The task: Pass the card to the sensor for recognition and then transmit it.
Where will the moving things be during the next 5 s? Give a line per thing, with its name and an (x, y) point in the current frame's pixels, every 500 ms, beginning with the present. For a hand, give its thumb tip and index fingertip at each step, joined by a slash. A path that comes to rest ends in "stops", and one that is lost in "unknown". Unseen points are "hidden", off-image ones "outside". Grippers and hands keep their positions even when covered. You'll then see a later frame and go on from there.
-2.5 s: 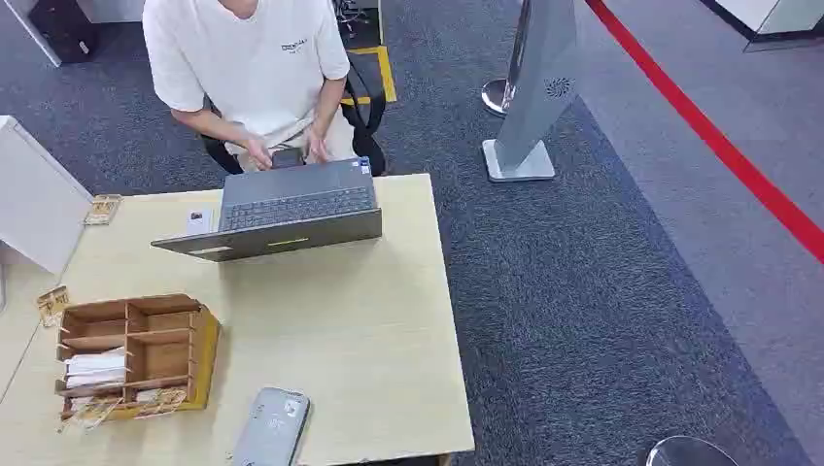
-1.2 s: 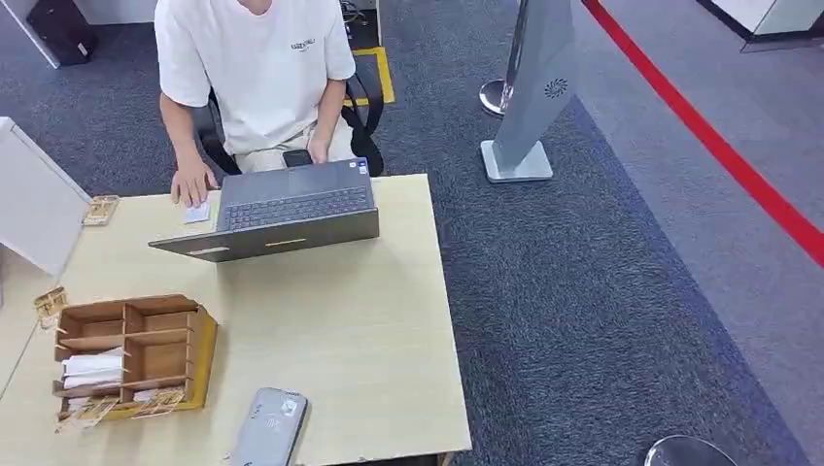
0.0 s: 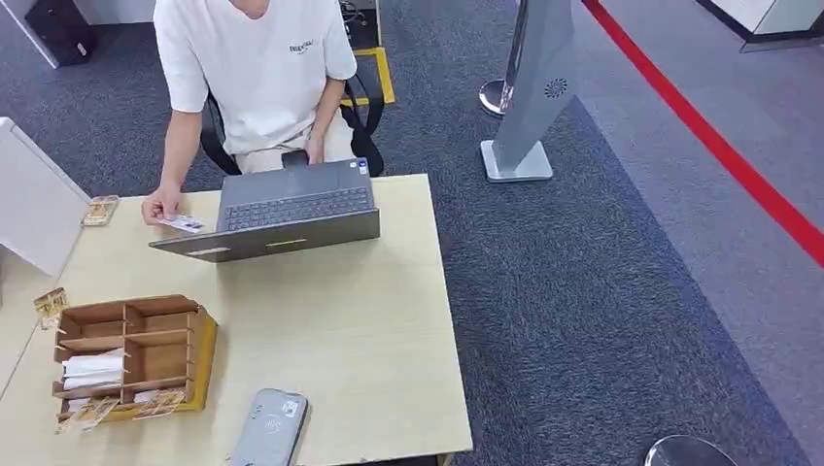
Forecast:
white ID card: (183, 224) (153, 219) (123, 213) (128, 201) (176, 192) (175, 194) (204, 242) (233, 291) (253, 336) (240, 369) (226, 403)
robot hand: outside outside outside (151, 197)/(93, 102) (177, 205)/(156, 126) (177, 200)/(169, 172) (205, 250)/(199, 226) (234, 300)/(229, 280) (254, 346)/(250, 329) (241, 377)/(236, 359) (228, 408)/(222, 388)
human hand on the left: (171, 218)/(160, 223) (145, 211)/(132, 214) (119, 205)/(105, 206) (121, 193)/(110, 197) (168, 186)/(159, 189) (171, 179)/(161, 180) (171, 184)/(160, 187) (171, 190)/(159, 193) (180, 192)/(168, 196) (224, 179)/(214, 184) (267, 166)/(260, 172)

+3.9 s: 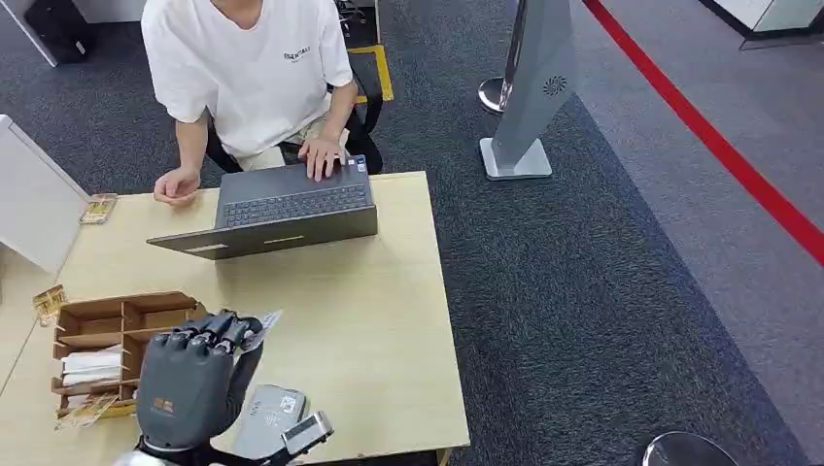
white ID card: (256, 330) (242, 363) (228, 396) (223, 420) (231, 429) (226, 398) (177, 289) (98, 148) (81, 93) (109, 107) (131, 155)
black phone: (294, 156) (294, 155) (295, 154) (295, 154) (298, 151) (310, 148) (319, 151) (317, 153) (314, 154) stops
robot hand: (256, 340)/(252, 323) (243, 371)/(239, 353) (230, 402)/(225, 383) (226, 425)/(220, 403) (236, 433)/(231, 411) (229, 402)/(224, 382) (179, 294)/(170, 277) (101, 156)/(87, 138) (84, 100)/(72, 81) (116, 113)/(83, 54) (163, 180)/(106, 70)
human hand on the left: (171, 194)/(158, 198) (215, 181)/(204, 186) (258, 169)/(250, 174) (285, 161)/(277, 167) (285, 160)/(275, 167) (249, 159)/(237, 167) (169, 143)/(154, 156) (105, 107)/(88, 129) (88, 90)/(75, 118) (110, 102)/(99, 124) (131, 151)/(115, 160)
human hand on the right: (300, 154)/(310, 178) (309, 152)/(316, 171) (318, 150)/(322, 164) (323, 149)/(326, 160) (322, 149)/(322, 160) (325, 147)/(323, 158) (334, 145)/(332, 156) (332, 147)/(330, 158) (329, 148)/(328, 158) stops

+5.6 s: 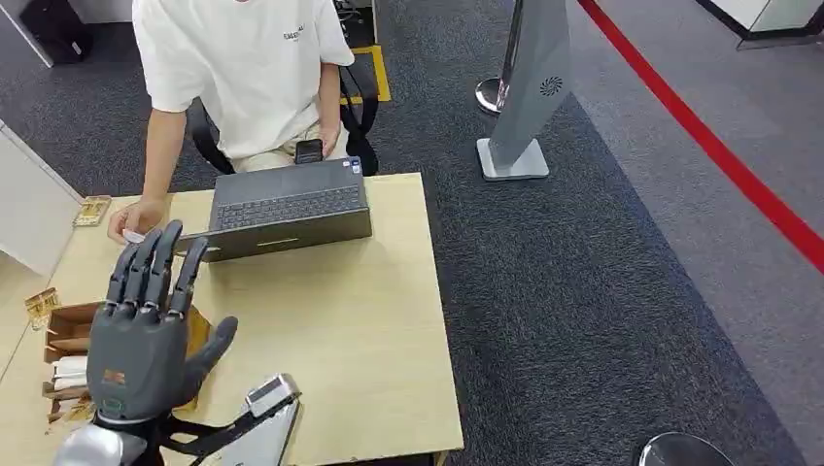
white ID card: (138, 237) (149, 236) (161, 235) (166, 236) stops
black phone: (309, 153) (310, 153) (310, 153) (310, 153) (309, 155) (309, 156) (309, 155) (308, 154) (308, 153) (301, 142) (296, 140)
robot hand: (232, 322)/(202, 239) (230, 376)/(204, 293) (228, 431)/(206, 346) (171, 431)/(131, 350) (156, 437)/(112, 359) (153, 433)/(105, 356) (162, 429)/(114, 353) (172, 425)/(127, 349) (183, 422)/(139, 346) (165, 424)/(116, 352) (146, 430)/(91, 360)
human hand on the left: (131, 232)/(120, 239) (142, 233)/(131, 243) (152, 235)/(142, 246) (157, 236)/(148, 248) (165, 235)/(150, 247) (166, 234)/(151, 247) (165, 231)/(150, 242) (164, 226)/(149, 235) (163, 221)/(148, 228) (249, 156)/(243, 170) (279, 131)/(279, 151)
human hand on the right: (323, 147)/(323, 158) (323, 147)/(324, 158) (322, 148)/(324, 158) (324, 147)/(324, 158) (318, 149)/(323, 158) (317, 150)/(323, 158) (316, 149)/(323, 157) (316, 146)/(322, 156) (315, 144)/(322, 154) (309, 129)/(314, 140) (304, 125)/(310, 135)

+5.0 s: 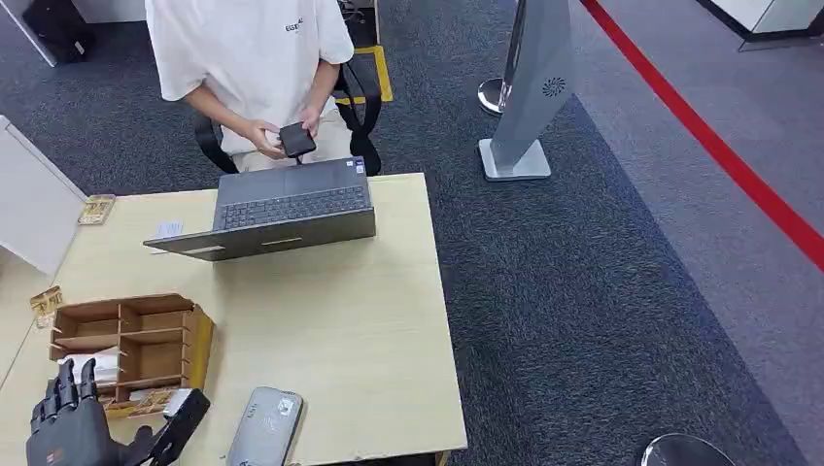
gold patterned card: (151, 403) (151, 403) (151, 403) (151, 403) (152, 401) (154, 397) (157, 392) (168, 364) (183, 330) (117, 182) (129, 126)
black phone: (296, 140) (295, 142) (297, 144) (301, 147) (306, 150) (314, 154) (323, 159) stops
robot hand: (146, 430)/(91, 360) (151, 425)/(97, 355) (160, 420)/(107, 350) (159, 418)/(107, 348) (158, 413)/(112, 350) (161, 406)/(131, 363) (164, 399)/(151, 376) (171, 370)/(162, 351) (180, 336)/(171, 316) (119, 189)/(110, 169) (137, 143)/(120, 99)
human hand on the left: (279, 131)/(279, 151) (279, 127)/(278, 151) (281, 127)/(279, 152) (281, 133)/(283, 155) (279, 142)/(281, 159) (278, 151)/(275, 163) (277, 160)/(269, 168) (236, 163)/(232, 174) (184, 165)/(187, 180) (118, 139)/(124, 179) (126, 133)/(126, 156)
human hand on the right: (304, 125)/(310, 135) (300, 127)/(310, 136) (303, 129)/(312, 139) (307, 134)/(315, 143) (314, 140)/(321, 149) (325, 145)/(331, 154) (335, 151)/(342, 159) stops

